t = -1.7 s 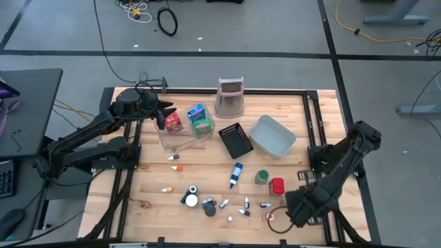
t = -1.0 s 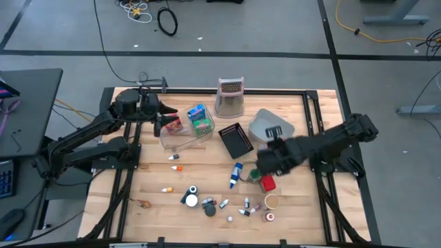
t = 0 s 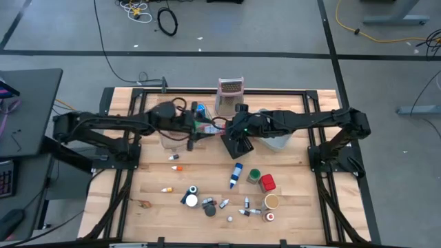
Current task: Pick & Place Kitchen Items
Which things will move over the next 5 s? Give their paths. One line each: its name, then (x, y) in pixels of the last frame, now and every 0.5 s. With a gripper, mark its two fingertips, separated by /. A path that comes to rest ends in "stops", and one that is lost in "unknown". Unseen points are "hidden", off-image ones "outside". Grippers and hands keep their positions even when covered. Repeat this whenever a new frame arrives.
red and white carton: (214, 129) (215, 129) (215, 129) (206, 125) (198, 121) (190, 119) (187, 122) (184, 126) (183, 128) stops
robot's left gripper: (215, 124)/(214, 135) (221, 125)/(222, 136) (220, 126)/(220, 133) (219, 127)/(220, 133) (212, 122)/(213, 128) (181, 117)/(182, 122) (181, 127)/(182, 131) (179, 127)/(181, 131) (177, 126)/(180, 132) (177, 125)/(181, 132) (177, 120)/(182, 129)
robot's right gripper: (226, 130)/(226, 127) (226, 130)/(226, 127) (225, 131)/(225, 127) (223, 134)/(223, 128) (230, 125)/(231, 116) (237, 130)/(238, 122) (233, 132)/(234, 123) stops

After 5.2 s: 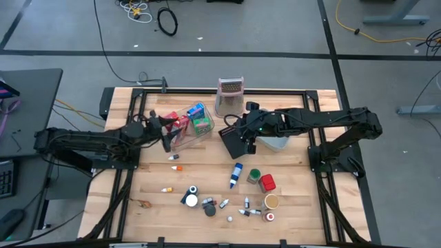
robot's left gripper: (177, 120)/(182, 129) (179, 118)/(182, 126) (182, 118)/(182, 118) (181, 117)/(181, 118) (179, 118)/(179, 118) (185, 119)/(185, 119) (176, 126)/(176, 126) (172, 133)/(172, 133) (177, 136)/(177, 136) (187, 137)/(188, 140) (187, 136)/(188, 140)
robot's right gripper: (234, 132)/(235, 124) (232, 131)/(233, 123) (229, 131)/(229, 123) (228, 132)/(228, 124) (228, 132)/(228, 124) (228, 132)/(228, 124) (228, 133)/(228, 125) (228, 133)/(228, 125) (228, 134)/(228, 126) (234, 149)/(235, 141) (246, 169)/(246, 161)

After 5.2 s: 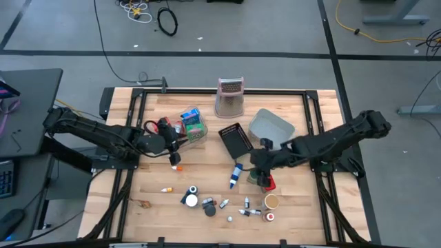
green-lidded spice jar: (254, 176) (254, 176) (254, 176) (254, 176) (254, 176) (250, 173) (250, 152) (257, 133) (261, 118) stops
robot's left gripper: (187, 136)/(188, 139) (187, 136)/(188, 139) (187, 135)/(188, 138) (187, 135)/(188, 138) (186, 136)/(187, 140) (192, 147)/(193, 151) stops
robot's right gripper: (250, 169)/(251, 161) (249, 177)/(249, 170) (243, 170)/(244, 162) (247, 179)/(247, 166) (249, 180)/(250, 167) (247, 176)/(247, 167) (243, 157)/(245, 147) (261, 122)/(267, 114) (258, 120)/(262, 112) (257, 119)/(261, 111) (257, 118)/(261, 107)

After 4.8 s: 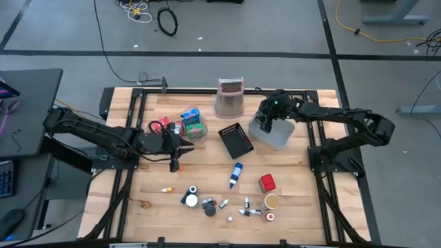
robot's right gripper: (257, 118)/(260, 109) (257, 116)/(262, 105) (253, 138)/(254, 127) (250, 161)/(251, 149) (245, 185)/(245, 172) (228, 197)/(225, 180) (214, 214)/(207, 195) (212, 221)/(205, 204) (212, 218)/(205, 202) (213, 222)/(205, 206) (210, 217)/(205, 207)

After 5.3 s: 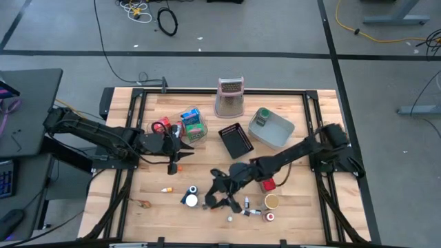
black-lidded spice jar: (210, 201) (244, 163) (272, 130) (275, 123) stops
robot's left gripper: (194, 149)/(194, 153) (194, 149)/(194, 153) (194, 149)/(194, 153) (194, 149)/(194, 153) (194, 149)/(194, 153) (194, 149)/(194, 153) (194, 149)/(194, 153) (194, 151)/(194, 155) (187, 175)/(184, 183) (165, 188)/(162, 197) (186, 191)/(184, 200)
robot's right gripper: (211, 207)/(206, 197) (244, 154)/(246, 142) (266, 130)/(273, 122) (269, 121)/(277, 115) (272, 116)/(280, 112) (271, 117)/(280, 112) (262, 122)/(268, 113) (254, 141)/(254, 127) (251, 154)/(250, 140) (247, 157)/(246, 143) (241, 161)/(240, 148)

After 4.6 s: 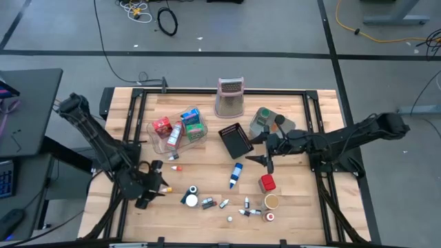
white-lidded spice jar: (192, 200) (193, 200) (194, 200) (194, 200) (195, 201) (197, 201) (205, 198) (222, 170) (226, 153) stops
small dark brown tube: (209, 205) (209, 205) (209, 205) (209, 205) (210, 206) (212, 207) (214, 217) (218, 228) (221, 235) stops
robot's left gripper: (168, 186)/(165, 195) (190, 192)/(188, 202) (196, 195)/(194, 209) (197, 195)/(193, 209) (195, 194)/(192, 208) (196, 194)/(194, 205) (207, 194)/(205, 205) (224, 163)/(223, 174) (228, 147)/(228, 158) stops
robot's right gripper: (245, 158)/(245, 144) (241, 162)/(240, 148) (241, 161)/(240, 148) (241, 161)/(240, 148) (241, 161)/(240, 148) (241, 162)/(240, 148) (241, 161)/(240, 148) (242, 166)/(240, 152) (229, 165)/(230, 149) (224, 155)/(226, 139) (224, 158)/(226, 142)

